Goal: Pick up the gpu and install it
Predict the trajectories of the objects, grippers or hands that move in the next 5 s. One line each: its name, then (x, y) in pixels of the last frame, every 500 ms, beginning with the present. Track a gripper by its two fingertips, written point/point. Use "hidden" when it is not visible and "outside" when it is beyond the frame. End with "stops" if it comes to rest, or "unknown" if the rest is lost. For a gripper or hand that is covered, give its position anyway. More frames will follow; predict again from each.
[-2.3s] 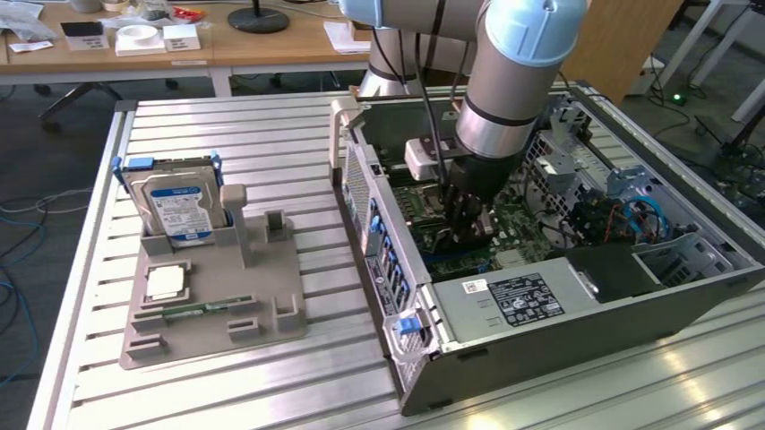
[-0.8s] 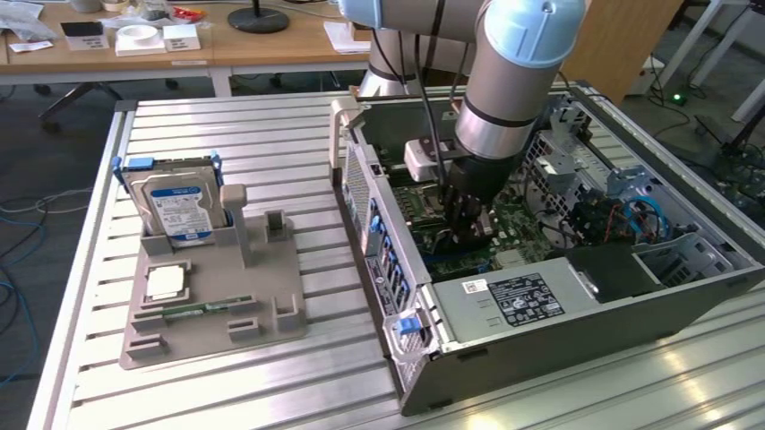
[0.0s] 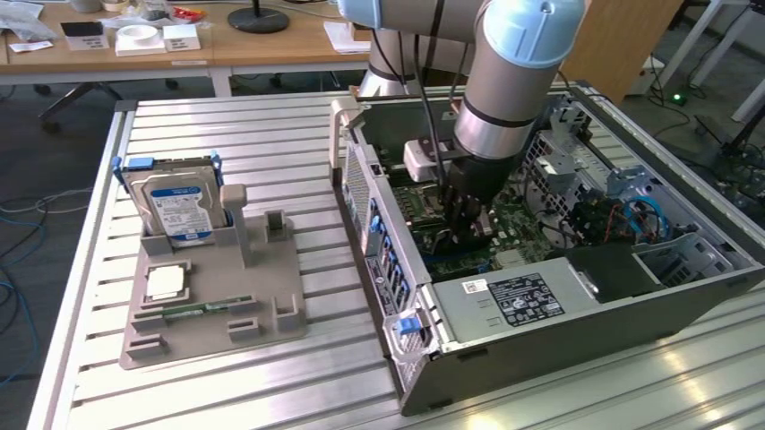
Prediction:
gripper: (446, 238)/(451, 247) (446, 238)/(450, 248) (446, 238)/(450, 248) (446, 238)/(450, 248) (445, 238)/(450, 248) (443, 231)/(454, 254) (442, 229)/(455, 255) (443, 227)/(456, 253) (445, 220)/(458, 246) (448, 212)/(461, 239) (451, 203)/(465, 230)

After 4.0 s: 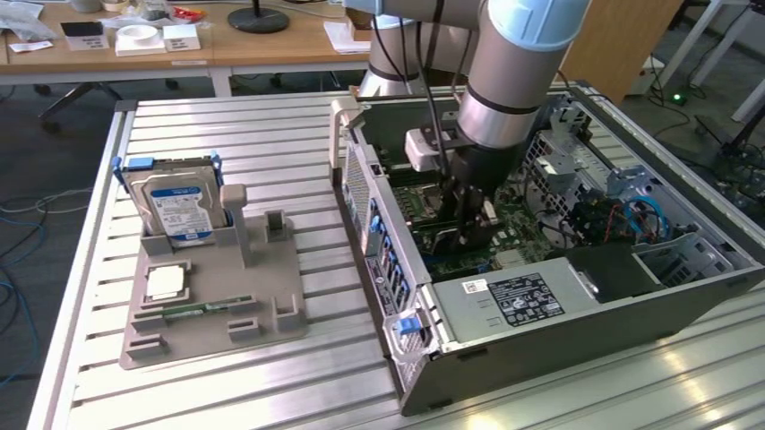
gripper: (445, 220)/(458, 246) (448, 212)/(461, 239) (451, 203)/(465, 230) (454, 194)/(468, 221) (457, 186)/(472, 213) (457, 185)/(472, 212) (457, 185)/(472, 212) (457, 185)/(472, 212) (459, 190)/(469, 209) (462, 197)/(466, 203) (464, 200)/(464, 200)

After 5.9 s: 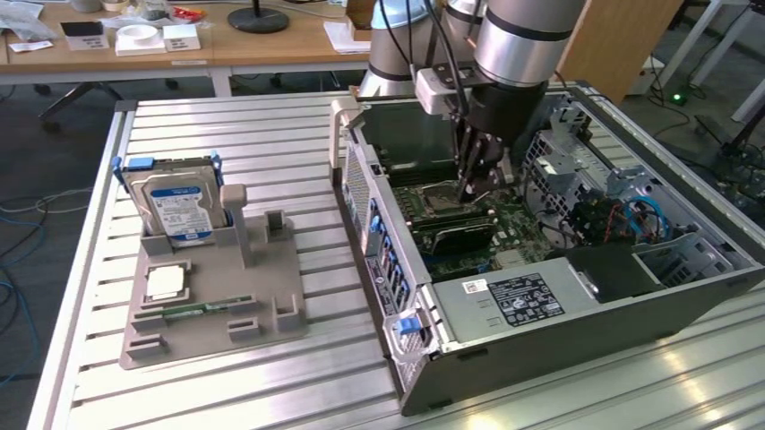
gripper: (463, 198)/(463, 199) (460, 195)/(461, 196) (458, 198)/(459, 199) (457, 203)/(457, 203) (455, 207)/(455, 207) (454, 210)/(454, 211) (454, 212)/(454, 212) (453, 213)/(454, 214) (452, 219)/(452, 219) stops

